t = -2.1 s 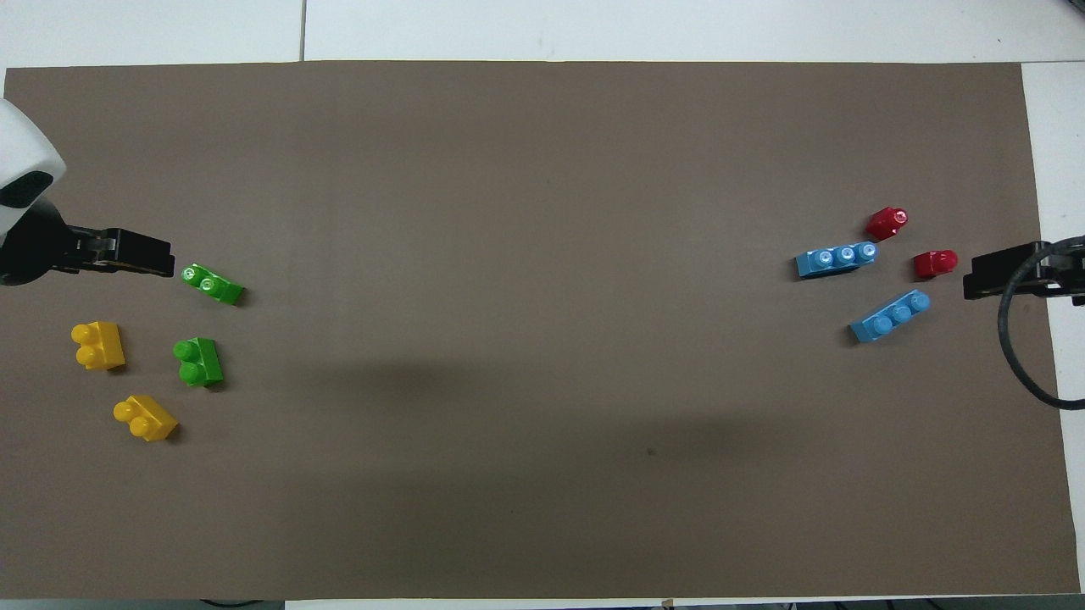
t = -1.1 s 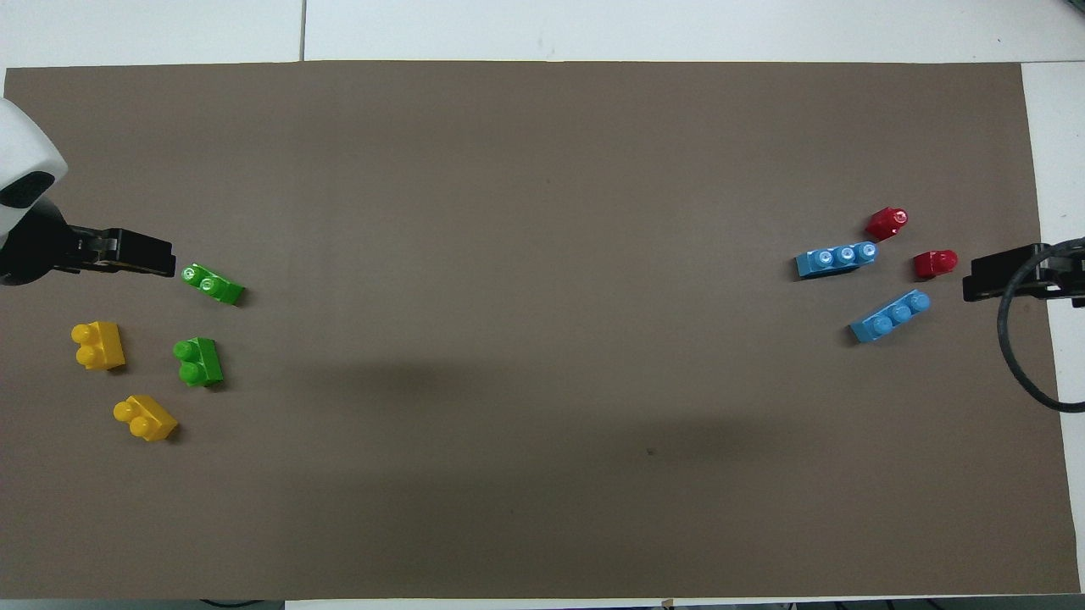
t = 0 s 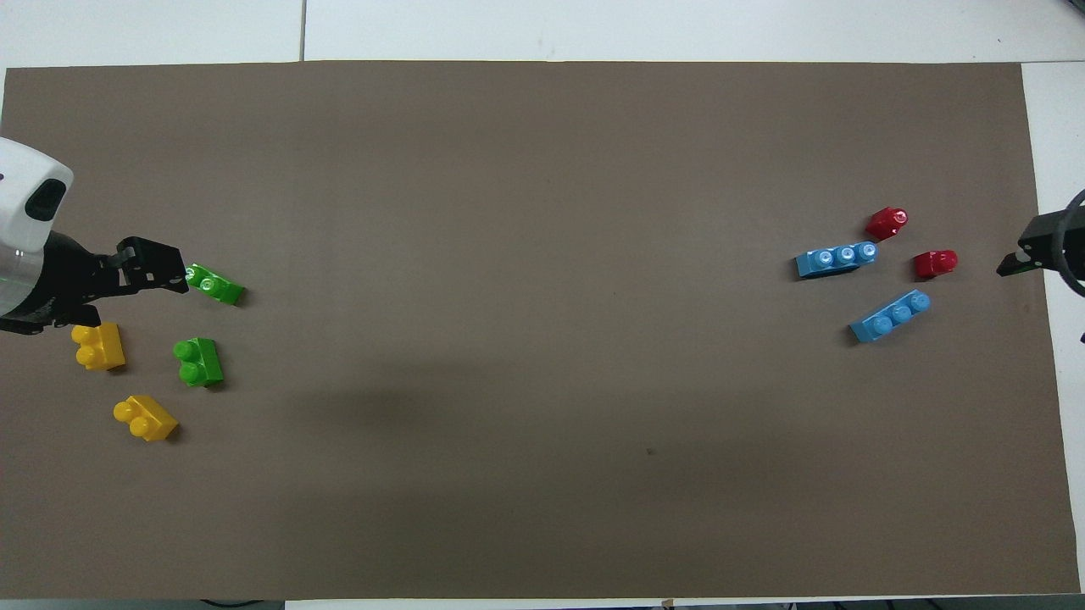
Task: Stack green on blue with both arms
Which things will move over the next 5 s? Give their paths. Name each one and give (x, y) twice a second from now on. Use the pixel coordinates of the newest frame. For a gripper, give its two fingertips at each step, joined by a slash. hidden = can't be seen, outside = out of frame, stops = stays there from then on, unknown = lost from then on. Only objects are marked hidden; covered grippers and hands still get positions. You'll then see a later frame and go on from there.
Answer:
robot's left gripper: (177, 283)/(94, 315) (180, 287)/(113, 338) (182, 296)/(131, 353) (202, 275)/(163, 330) (214, 260)/(181, 313) (204, 256)/(174, 309) (202, 253)/(175, 306) (212, 261)/(188, 314) (212, 264)/(191, 318) (210, 263)/(191, 314) (210, 268)/(197, 306)
robot's right gripper: outside/(1008, 268) (1033, 328)/(986, 244) (985, 284)/(954, 207) (933, 263)/(908, 195) (911, 275)/(886, 212) (904, 279)/(881, 218) (892, 276)/(871, 218) (875, 283)/(855, 225) stops

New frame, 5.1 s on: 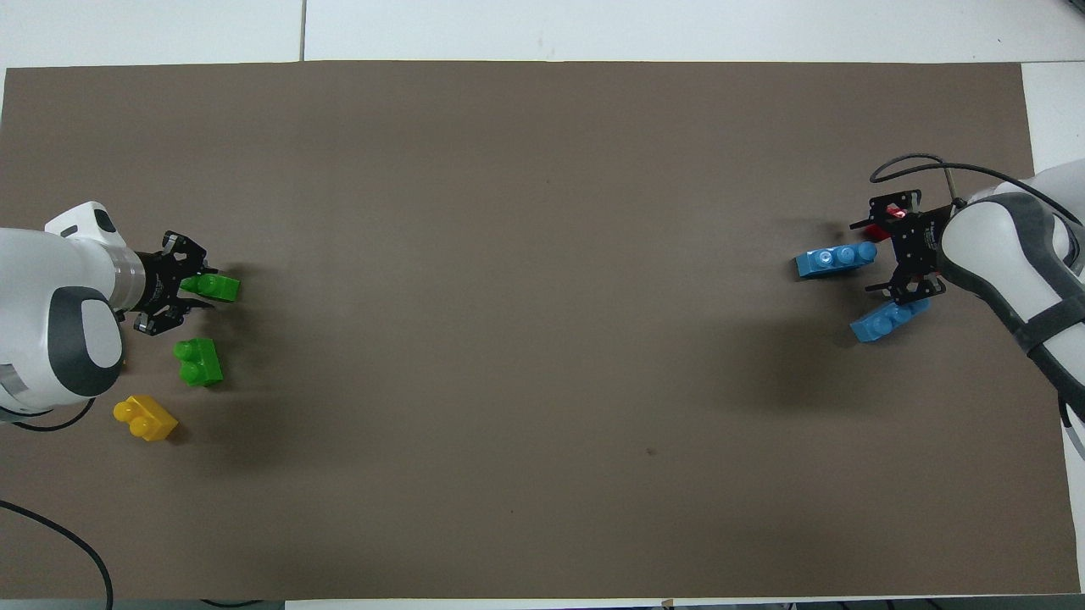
narrow green brick: (209, 286) (205, 284) (210, 276) (248, 263) (262, 261) (275, 272) (333, 284) (412, 303) (493, 318) (520, 317) hidden
long blue brick: (836, 259) (836, 259) (836, 259) (833, 254) (728, 226) (631, 247) (570, 274) (555, 291) (565, 297) stops
robot's left gripper: (208, 269)/(197, 302) (202, 268)/(196, 288) (214, 255)/(207, 276) (249, 246)/(242, 269) (261, 246)/(253, 271) (261, 256)/(254, 282) (339, 272)/(336, 299) (423, 293)/(421, 320) (487, 305)/(486, 330) (537, 299)/(537, 323) (544, 294)/(545, 317)
robot's right gripper: (871, 285)/(856, 228) (864, 283)/(852, 230) (852, 268)/(848, 247) (850, 257)/(844, 236) (749, 234)/(745, 212) (649, 258)/(649, 236) (580, 292)/(580, 270) (580, 302)/(580, 280) stops

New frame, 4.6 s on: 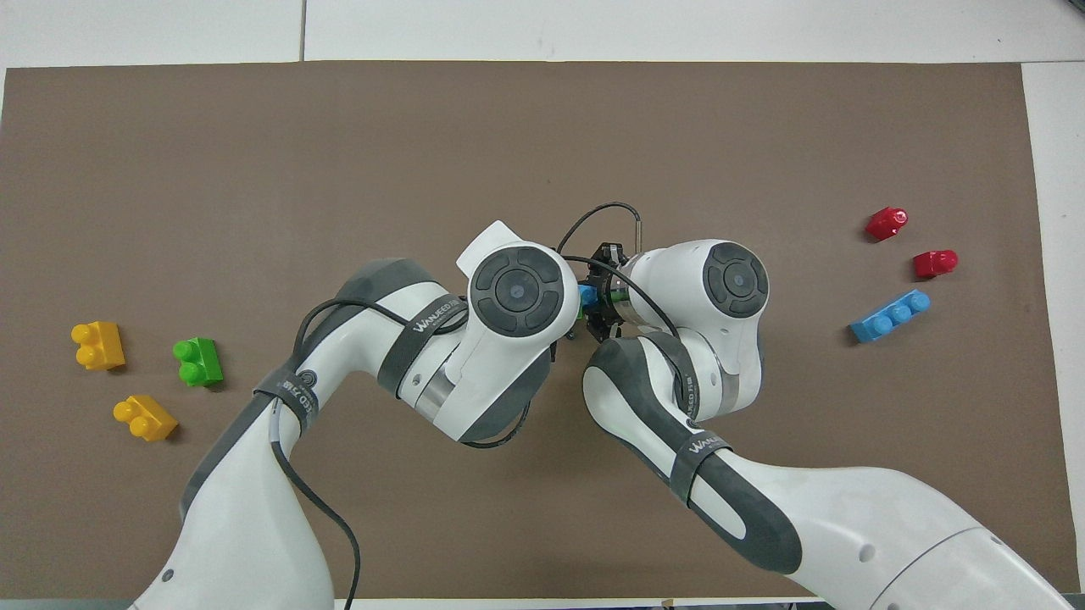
robot's left gripper: (547, 294)/(547, 317) (543, 293)/(544, 316) (538, 287)/(539, 310) (542, 281)/(543, 303) (542, 281)/(544, 303) (528, 259)/(531, 311) (482, 224)/(486, 287) (410, 195)/(397, 257) (365, 187)/(328, 239) (293, 195)/(230, 229) (217, 214)/(138, 225)
robot's right gripper: (584, 306)/(584, 285) (584, 306)/(584, 285) (584, 306)/(584, 285) (584, 306)/(584, 285) (584, 306)/(584, 285) (589, 303)/(590, 281) (602, 313)/(605, 266) (627, 287)/(633, 238) (721, 251)/(716, 193) (892, 244)/(859, 177) (1055, 263)/(984, 224)

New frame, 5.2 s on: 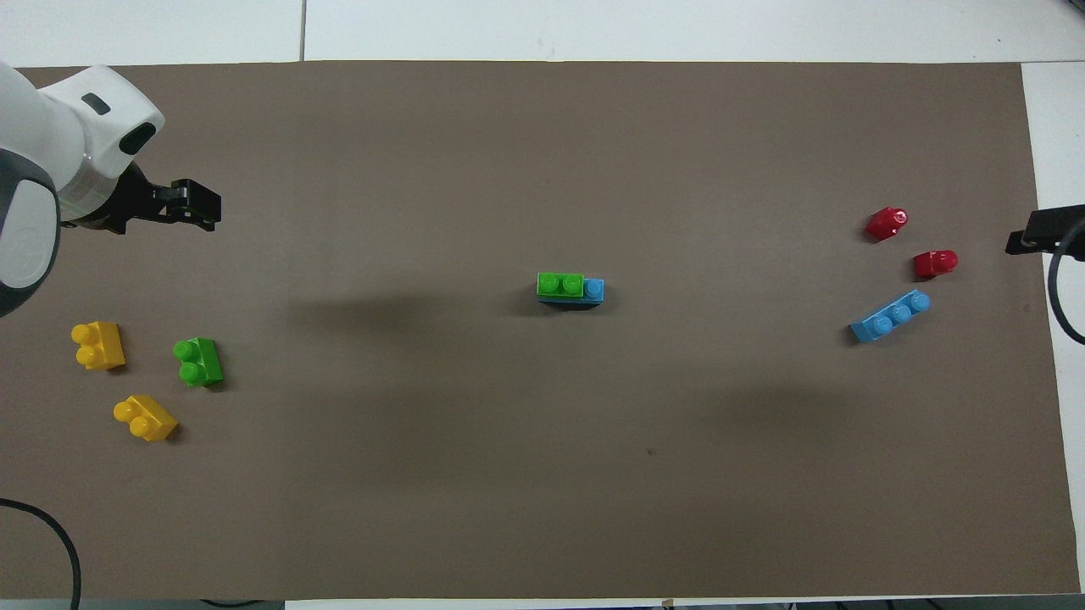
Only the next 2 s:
robot's left gripper: (207, 220)/(123, 225) (180, 255)/(89, 250) (182, 262)/(92, 262) (184, 246)/(92, 251) (167, 239)/(74, 247)
robot's right gripper: outside/(1014, 241) outside/(993, 279) (1068, 283)/(970, 274) (1004, 275)/(906, 275) (1060, 274)/(956, 273)

